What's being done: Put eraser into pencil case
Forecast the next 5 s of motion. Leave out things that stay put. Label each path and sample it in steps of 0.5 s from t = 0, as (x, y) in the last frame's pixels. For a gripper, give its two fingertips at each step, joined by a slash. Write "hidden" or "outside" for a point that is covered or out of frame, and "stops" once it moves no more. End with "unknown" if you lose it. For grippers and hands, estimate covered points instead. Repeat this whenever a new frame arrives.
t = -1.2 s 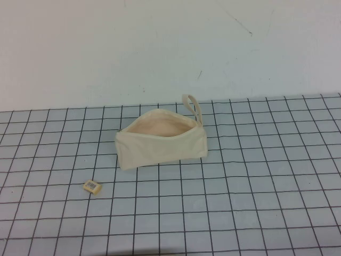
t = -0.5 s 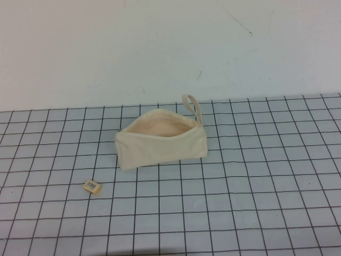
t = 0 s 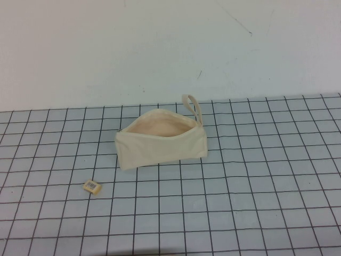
small yellow eraser: (92, 187) (92, 187) (92, 187) (92, 187) (92, 187) (92, 187) (92, 187) (93, 188) (94, 193) (117, 153) (145, 102)
robot's left gripper: outside outside outside outside (23, 158)/(23, 158) (88, 176)/(98, 181) (88, 175)/(111, 186) (89, 181)/(110, 190) (89, 190)/(100, 195) (88, 179)/(100, 184) (138, 100)/(152, 103)

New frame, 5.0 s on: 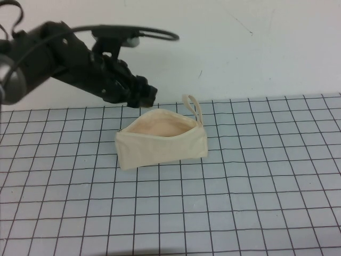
robot's left gripper: (138, 100)/(152, 103) (130, 58)/(132, 59) outside outside outside outside outside outside outside stops

